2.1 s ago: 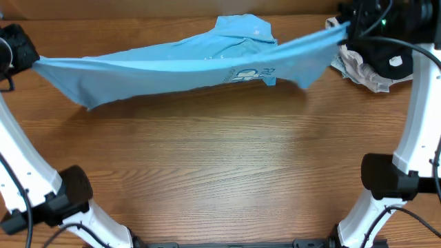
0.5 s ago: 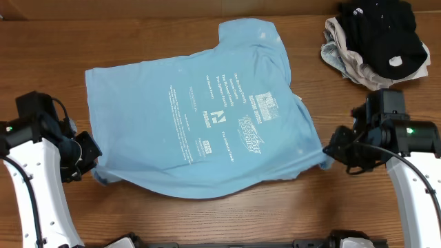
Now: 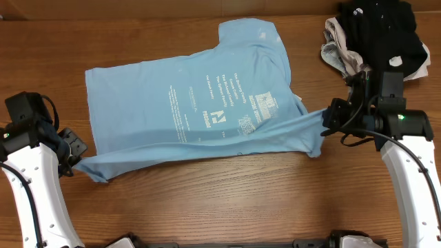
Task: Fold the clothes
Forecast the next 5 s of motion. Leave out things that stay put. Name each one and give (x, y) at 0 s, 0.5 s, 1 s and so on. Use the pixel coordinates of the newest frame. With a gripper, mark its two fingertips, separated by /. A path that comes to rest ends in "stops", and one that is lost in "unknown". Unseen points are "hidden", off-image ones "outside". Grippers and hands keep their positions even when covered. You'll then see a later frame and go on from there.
robot's left gripper: (71, 161)/(71, 161) (61, 155)/(61, 154) (64, 151)/(64, 151) (54, 157)/(54, 157) (58, 165)/(58, 165) (68, 160)/(68, 160) (73, 148)/(74, 148) (75, 146)/(87, 136) (52, 125)/(82, 102) (60, 122)/(99, 104) (73, 149)/(97, 130)
robot's right gripper: (324, 115)/(324, 115) (309, 100)/(309, 100) (314, 98)/(314, 98) (368, 113)/(368, 113) (366, 122)/(366, 122) (346, 105)/(346, 105) (326, 94)/(327, 94) (299, 82)/(318, 83) (309, 88)/(340, 95) (318, 103)/(353, 112) (317, 101)/(352, 108)

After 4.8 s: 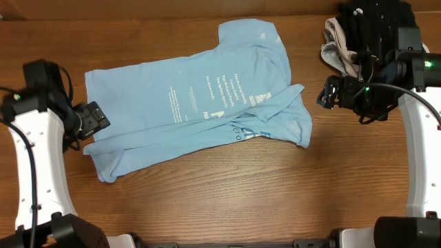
robot's left gripper: (68, 147)/(101, 126) (77, 159)/(92, 142) (84, 161)/(96, 148) (87, 160)/(96, 149) (88, 153)/(93, 148) (88, 142)/(88, 142) (78, 124)/(79, 123) (76, 143)/(100, 119) (101, 169)/(128, 146) (83, 175)/(107, 155) (96, 188)/(107, 179)
robot's right gripper: (317, 101)/(352, 109) (317, 100)/(352, 107) (317, 100)/(352, 107) (317, 101)/(352, 108) (317, 101)/(352, 108) (317, 99)/(352, 106) (317, 99)/(352, 106) (315, 100)/(349, 107) (302, 124)/(332, 131) stops

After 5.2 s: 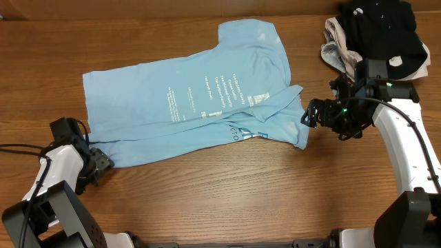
light blue T-shirt: (197, 104) (194, 105) (194, 105) (197, 106) (208, 114) (219, 123) stops
robot's left gripper: (84, 186)/(104, 169) (91, 171)/(91, 171) (90, 169)/(90, 169) (89, 169)/(89, 169) (104, 169)/(104, 169) (103, 179)/(107, 176) (83, 187)/(113, 167) (71, 115)/(103, 98) (76, 64)/(110, 55) (98, 81)/(121, 77) (105, 86)/(114, 84)
robot's right gripper: (302, 121)/(331, 128) (299, 127)/(327, 134) (290, 139)/(304, 143) (307, 144)/(307, 144) (331, 148)/(331, 148) (345, 162)/(347, 164) (341, 151)/(359, 164) (330, 81)/(360, 89) (309, 63)/(339, 66) (308, 69)/(336, 71) (309, 69)/(336, 72)

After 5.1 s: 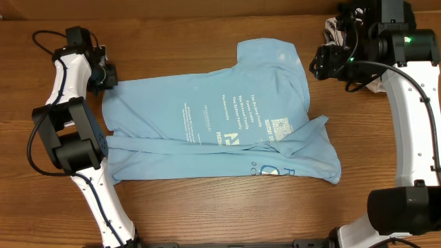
light blue T-shirt: (220, 125) (221, 124) (222, 122) (223, 121) (222, 121) (222, 120) (222, 120) (221, 123) (221, 127) (222, 132) (223, 138)
robot's left gripper: (107, 86)/(111, 85) (106, 83)/(106, 83) (116, 60)/(116, 60) (120, 59)/(120, 59) (120, 59)/(120, 59) (120, 59)/(120, 59) (110, 65)/(110, 65) (111, 80)/(111, 80) (112, 83)/(112, 83) (118, 107)/(118, 107) (108, 108)/(108, 108)
robot's right gripper: (310, 69)/(336, 72) (312, 35)/(338, 36) (283, 32)/(307, 31) (282, 48)/(304, 48) (278, 47)/(294, 47) (277, 50)/(282, 50) (293, 49)/(293, 49) (303, 67)/(303, 67) (313, 77)/(313, 77) (315, 79)/(315, 79) (318, 102)/(318, 102)

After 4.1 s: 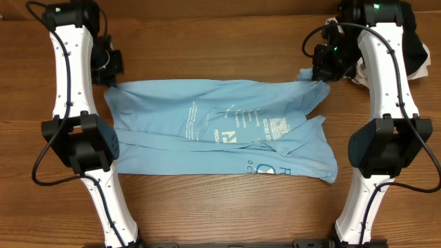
light blue T-shirt: (221, 128) (222, 134) (223, 140) (225, 145) (225, 145) (225, 145) (224, 145) (224, 145) (224, 145) (207, 142) (200, 140)
robot's left gripper: (115, 86)/(115, 86) (113, 101)/(113, 101) (111, 117)/(111, 116) (115, 142)/(116, 142) (112, 155)/(125, 153) (109, 138)/(141, 132) (114, 130)/(144, 124) (102, 160)/(132, 150) (115, 158)/(117, 158) (105, 136)/(105, 136) (92, 108)/(92, 108)
robot's right gripper: (314, 81)/(314, 81) (318, 80)/(318, 80) (317, 116)/(317, 116) (325, 132)/(326, 133) (318, 144)/(332, 149) (309, 134)/(339, 145) (306, 129)/(336, 139) (306, 132)/(335, 142) (307, 131)/(333, 141) (306, 131)/(332, 142) (310, 120)/(337, 132)

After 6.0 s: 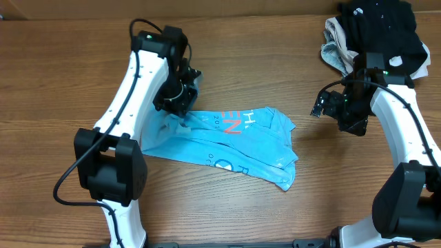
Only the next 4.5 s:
light blue T-shirt: (215, 140) (219, 140) (222, 141) (222, 141) (222, 141) (222, 141) (222, 141) (252, 139) (271, 138) (255, 138)
robot's left gripper: (182, 116)/(182, 116) (193, 119)/(193, 120) (192, 117)/(210, 123) (177, 105)/(206, 113) (159, 99)/(188, 103) (159, 98)/(188, 102) (159, 97)/(189, 101) (159, 94)/(189, 99) (157, 91)/(187, 96) (155, 86)/(185, 92)
robot's right gripper: (311, 114)/(341, 128) (311, 114)/(341, 127) (311, 114)/(341, 127) (304, 124)/(333, 138) (287, 139)/(309, 152) (281, 141)/(299, 152) (279, 149)/(289, 154) (326, 147)/(327, 147) (308, 117)/(308, 117) (243, 121)/(243, 121)

